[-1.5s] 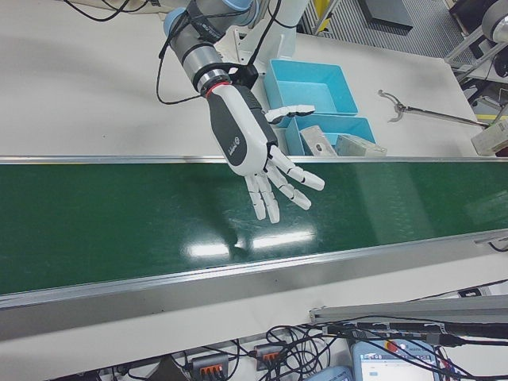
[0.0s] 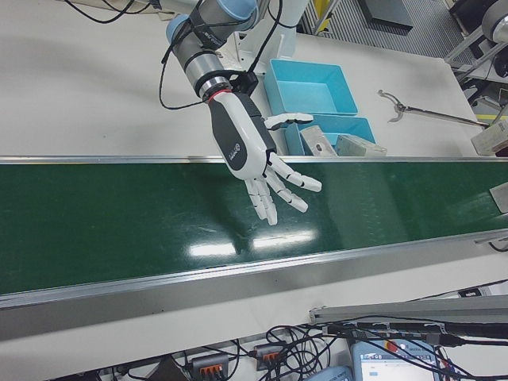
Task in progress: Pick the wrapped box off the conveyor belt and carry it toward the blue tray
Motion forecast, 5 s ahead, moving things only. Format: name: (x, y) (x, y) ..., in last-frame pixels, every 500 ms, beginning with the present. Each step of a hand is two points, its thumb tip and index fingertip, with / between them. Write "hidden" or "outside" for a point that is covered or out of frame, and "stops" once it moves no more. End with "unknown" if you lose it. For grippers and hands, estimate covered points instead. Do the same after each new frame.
plastic-wrapped white box: (506, 196) (503, 195) (499, 195) (495, 194) (491, 193) (486, 192) (479, 192) (473, 193) (465, 193) (456, 193) (446, 194)
white five-fingered robot hand: (312, 118)/(321, 187) (313, 118)/(322, 185) (314, 118)/(323, 185) (315, 118)/(325, 184) (317, 118)/(327, 183) (320, 123)/(332, 184) (327, 139)/(340, 192) (335, 155)/(349, 200) (342, 163)/(358, 207) (350, 152)/(367, 210) (356, 141)/(374, 212)

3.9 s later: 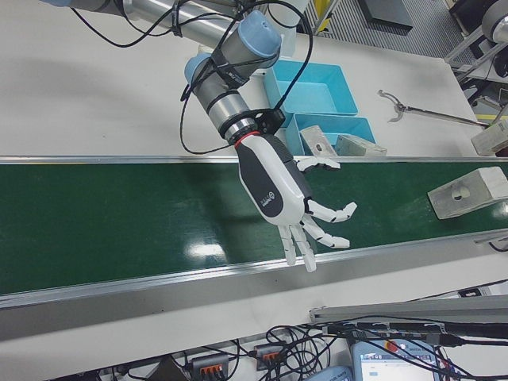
plastic-wrapped white box: (468, 193) (459, 193) (449, 194) (440, 194) (431, 195) (420, 195) (407, 196) (399, 197) (388, 197) (373, 197) (360, 198)
long metal grabber tool: (435, 113) (435, 113) (435, 113) (435, 113) (435, 113) (435, 113) (435, 113) (435, 113) (438, 120) (443, 132) (448, 144)
white five-fingered robot hand: (340, 166)/(355, 206) (348, 155)/(364, 209) (355, 145)/(373, 212) (342, 134)/(357, 210) (321, 124)/(333, 207) (311, 119)/(320, 205) (320, 124)/(331, 206) (328, 137)/(341, 217) (334, 146)/(348, 223) (337, 149)/(353, 223) (340, 152)/(357, 223)

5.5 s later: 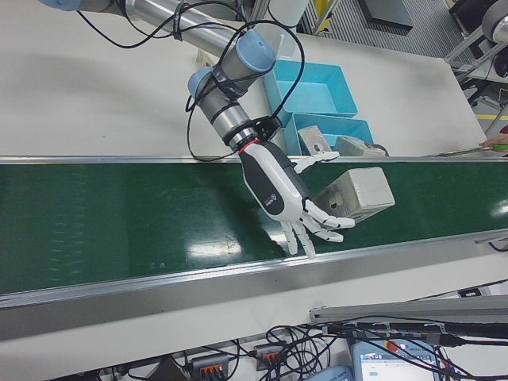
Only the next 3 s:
plastic-wrapped white box: (353, 198) (341, 195) (329, 193) (345, 174) (357, 157) (368, 140) (379, 123)
wrapped off-white box: (359, 152) (354, 140) (349, 128) (463, 123) (491, 130) (489, 141) (487, 152)
long metal grabber tool: (437, 155) (431, 140) (425, 126) hidden hidden hidden (468, 120)
white five-fingered robot hand: (339, 154)/(354, 223) (337, 159)/(352, 216) (336, 164)/(349, 210) (355, 145)/(365, 195) (368, 116)/(385, 162) (380, 83)/(406, 124) (391, 50)/(427, 85)
human hand: (480, 144)/(487, 149) (479, 132)/(481, 140) (479, 120)/(475, 130) outside outside outside outside

